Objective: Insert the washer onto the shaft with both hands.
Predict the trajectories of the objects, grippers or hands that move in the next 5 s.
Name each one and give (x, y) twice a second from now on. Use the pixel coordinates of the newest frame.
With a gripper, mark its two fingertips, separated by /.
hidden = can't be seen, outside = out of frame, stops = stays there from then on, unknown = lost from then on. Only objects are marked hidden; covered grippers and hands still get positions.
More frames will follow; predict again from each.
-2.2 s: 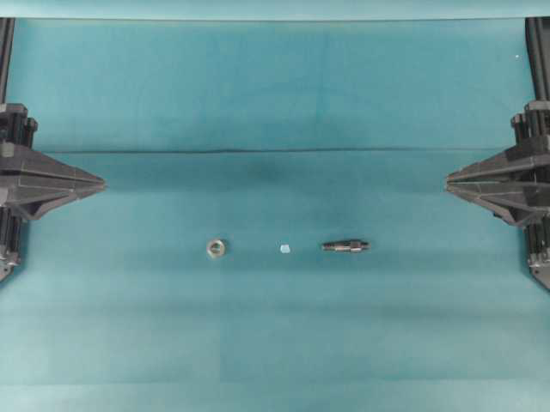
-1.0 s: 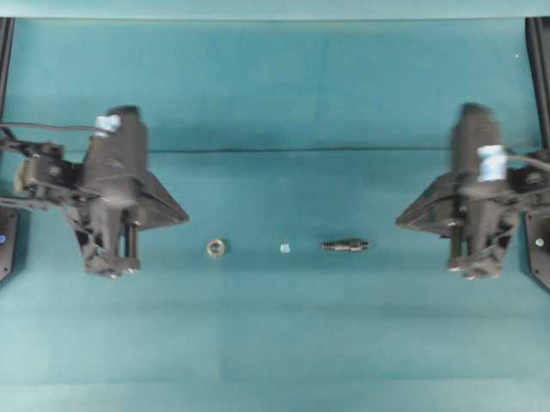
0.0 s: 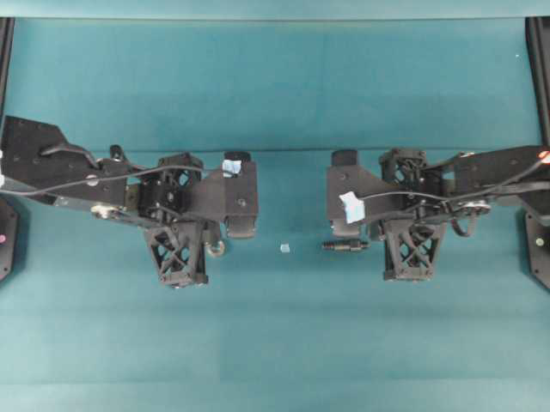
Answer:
robot's left gripper: (228, 241)/(228, 242) (233, 243)/(233, 244) (232, 244)/(232, 245) (225, 224)/(221, 275) (224, 227)/(220, 278) (224, 230)/(220, 279) (224, 230)/(221, 279) (225, 230)/(221, 280) (226, 231)/(222, 280) (226, 231)/(223, 279) (226, 228)/(223, 274)
robot's right gripper: (368, 231)/(368, 231) (363, 229)/(363, 229) (356, 234)/(356, 227) (361, 259)/(358, 211) (356, 261)/(354, 213) (353, 263)/(351, 216) (355, 265)/(352, 219) (358, 266)/(355, 221) stops

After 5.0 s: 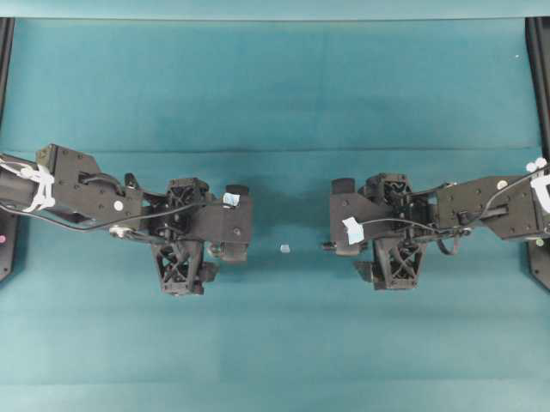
silver ring washer: (216, 248) (216, 248) (216, 247) (216, 246) hidden hidden hidden hidden (240, 214) (260, 219) (266, 227)
dark metal threaded shaft: (345, 246) (345, 246) (345, 248) (345, 248) (342, 239) (338, 232) (332, 229) (326, 227) (319, 230) (311, 238) (308, 240)
robot's left gripper: (226, 228)/(223, 275) (228, 241)/(227, 260) (228, 241)/(227, 260) (228, 241)/(227, 261) (228, 238)/(227, 258) (226, 222)/(225, 243) (224, 210)/(224, 233) (230, 205)/(230, 228) (245, 202)/(246, 225) (266, 207)/(266, 230) (270, 220)/(271, 242)
robot's right gripper: (358, 266)/(355, 222) (357, 252)/(356, 236) (356, 247)/(355, 242) (356, 247)/(355, 241) (353, 239)/(353, 234) (346, 232)/(346, 226) (335, 226)/(335, 221) (330, 226)/(330, 220) (331, 230)/(331, 224) (322, 242)/(322, 237) (320, 244)/(320, 238)

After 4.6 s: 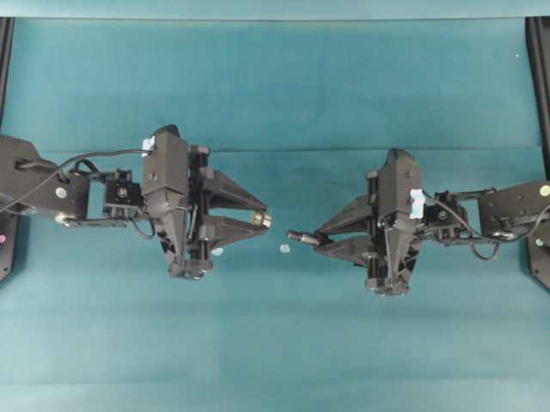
silver ring washer: (261, 220) (267, 228) (270, 232) (271, 232) (272, 231) (272, 230) (279, 230) (280, 234) (282, 234) stops
dark metal threaded shaft: (310, 239) (308, 240) (305, 239) (301, 236) (299, 235) (298, 236) (295, 235) (293, 236) (290, 235) stops
robot's left gripper: (267, 209)/(267, 231) (272, 220)/(272, 242) (275, 219)/(275, 241) (275, 220)/(276, 242) (276, 220)/(276, 242) (276, 217)/(277, 239) (284, 218)/(285, 240) (288, 227)/(289, 249) (291, 226)/(292, 248) stops
robot's right gripper: (321, 243)/(321, 238) (319, 244)/(320, 238) (311, 243)/(311, 237) (309, 239)/(309, 233) (308, 239)/(309, 233) (307, 241)/(308, 235) (304, 240)/(305, 234) (305, 240)/(305, 234) (303, 238)/(303, 232) (294, 237)/(294, 231) (294, 237)/(294, 231)

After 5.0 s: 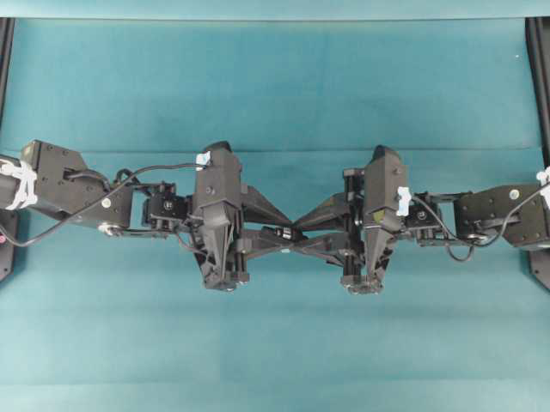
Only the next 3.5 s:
robot's left gripper: (294, 227)/(295, 248) (294, 226)/(295, 248) (294, 225)/(296, 249) (299, 218)/(301, 256) (297, 218)/(299, 256) (266, 216)/(267, 254) (248, 215)/(249, 254) (246, 216)/(248, 254)

